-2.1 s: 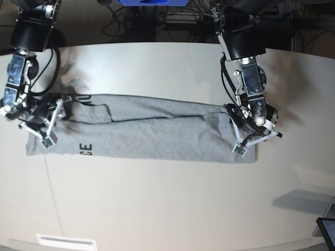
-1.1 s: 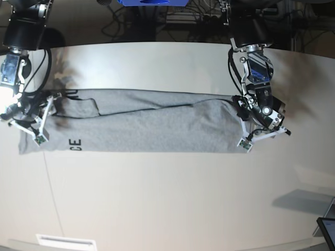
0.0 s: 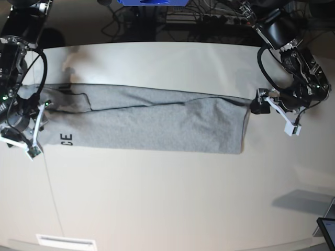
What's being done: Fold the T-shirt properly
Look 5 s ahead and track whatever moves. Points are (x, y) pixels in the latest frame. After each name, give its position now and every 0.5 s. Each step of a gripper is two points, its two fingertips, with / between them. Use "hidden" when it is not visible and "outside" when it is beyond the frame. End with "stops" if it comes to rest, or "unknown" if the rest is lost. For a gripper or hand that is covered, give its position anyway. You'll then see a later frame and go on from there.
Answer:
grey T-shirt with black lettering: (127, 119) (127, 119) (127, 119) (127, 119) (127, 119) (128, 121) (124, 122) (118, 122) (102, 122) (97, 122) (95, 122)
robot's left gripper: (275, 109)/(252, 107) (262, 117)/(243, 116) (240, 119)/(222, 115) (237, 119)/(223, 115) (234, 116)/(226, 114) (234, 115)/(229, 114) (238, 125)/(236, 124) (211, 115)/(210, 114) (167, 112)/(166, 111) (145, 109)/(143, 107) (128, 122)/(127, 121)
robot's right gripper: (38, 128)/(24, 137) (39, 124)/(25, 132) (40, 124)/(25, 132) (44, 123)/(29, 131) (59, 107)/(59, 108) (63, 110)/(63, 110) stops

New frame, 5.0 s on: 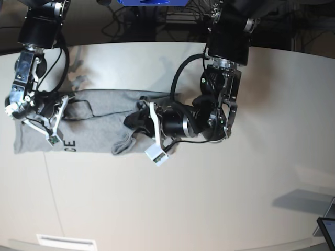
robot's left gripper: (130, 119)/(128, 118) (106, 111)/(105, 109) (110, 112)/(109, 110) (105, 140)/(93, 123) (208, 154)/(194, 144) (213, 121)/(213, 121) (218, 116)/(218, 116) (227, 115)/(227, 114) (233, 114)/(233, 114) (234, 110)/(234, 110) (234, 111)/(234, 111)
robot's right gripper: (63, 110)/(63, 110) (63, 110)/(63, 110) (63, 110)/(63, 110) (63, 110)/(63, 111) (59, 106)/(53, 109) (79, 118)/(68, 127) (100, 125)/(89, 133) (94, 132)/(83, 141) (92, 129)/(81, 137) (98, 128)/(88, 136) (95, 132)/(93, 133)

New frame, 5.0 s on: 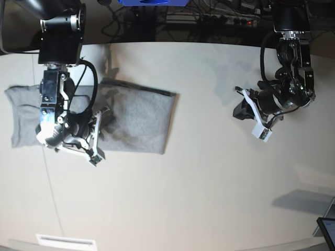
robot's left gripper: (234, 111)/(234, 111) (234, 111)/(234, 111) (234, 109)/(234, 109) (232, 109)/(232, 109) (232, 109)/(232, 109) (226, 116)/(226, 116) (198, 143)/(189, 135) (160, 131)/(153, 122) (167, 118)/(160, 109) (167, 127)/(161, 117) (155, 129)/(148, 119)
robot's right gripper: (95, 132)/(93, 133) (92, 145)/(91, 146) (90, 149)/(88, 150) (91, 147)/(90, 148) (98, 143)/(88, 149) (84, 154)/(73, 161) (98, 125)/(87, 134) (104, 113)/(93, 122) (107, 101)/(97, 110) (98, 116)/(87, 125) (41, 120)/(28, 124)

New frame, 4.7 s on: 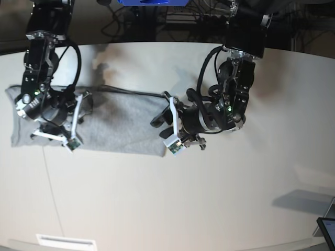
grey T-shirt with black lettering: (88, 119) (89, 119) (103, 120) (118, 120) (123, 119) stops
robot's left gripper: (162, 129)/(155, 119) (160, 121)/(153, 113) (176, 124)/(169, 116) (201, 122)/(193, 114) (228, 136)/(218, 129) (245, 128)/(235, 123) (243, 122)/(233, 117) (238, 125)/(229, 121) stops
robot's right gripper: (80, 121)/(69, 129) (24, 116)/(12, 117) (21, 92)/(7, 91) (20, 97)/(7, 96) (27, 95)/(14, 93) (25, 110)/(8, 111) (20, 117)/(1, 121) (48, 123)/(33, 122) (46, 125)/(37, 122) (41, 112)/(30, 109) (54, 118)/(45, 114)

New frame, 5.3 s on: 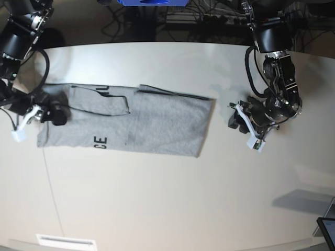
grey T-shirt with black lettering: (123, 119) (123, 119) (125, 119) (118, 118) (111, 117) (110, 119) (113, 124) (116, 128) (122, 124) stops
robot's left gripper: (239, 125)/(230, 121) (236, 125)/(226, 120) (235, 125)/(226, 120) (211, 123)/(202, 117) (186, 120)/(177, 114) (186, 120)/(178, 113) (186, 120)/(178, 113) (180, 118)/(172, 111) (172, 114)/(164, 106) stops
robot's right gripper: (64, 120)/(55, 117) (66, 120)/(57, 117) (76, 120)/(68, 117) (67, 112)/(66, 112) (52, 112)/(51, 111) (62, 135)/(60, 135) (62, 144)/(61, 143) (78, 140)/(78, 140) (105, 135)/(104, 134) (107, 136)/(105, 134) (129, 127)/(122, 125)

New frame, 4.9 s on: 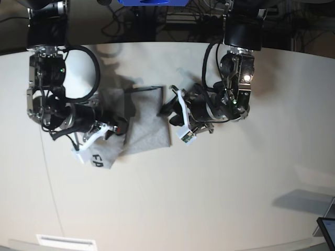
robot's left gripper: (173, 114)/(166, 106) (174, 114)/(166, 106) (174, 114)/(166, 106) (179, 115)/(171, 107) (179, 115)/(171, 107) (179, 115)/(171, 107) (179, 115)/(172, 107) (179, 115)/(171, 107) (179, 115)/(172, 107) (188, 116)/(180, 108) (196, 114)/(188, 107)
robot's right gripper: (125, 129)/(119, 127) (142, 121)/(135, 120) (152, 113)/(143, 114) (136, 126)/(127, 128) (85, 138)/(85, 138) (98, 129)/(98, 129) (101, 124)/(100, 124) (113, 128)/(113, 128) (129, 130)/(129, 130) (149, 132)/(148, 132) (156, 146)/(155, 147)

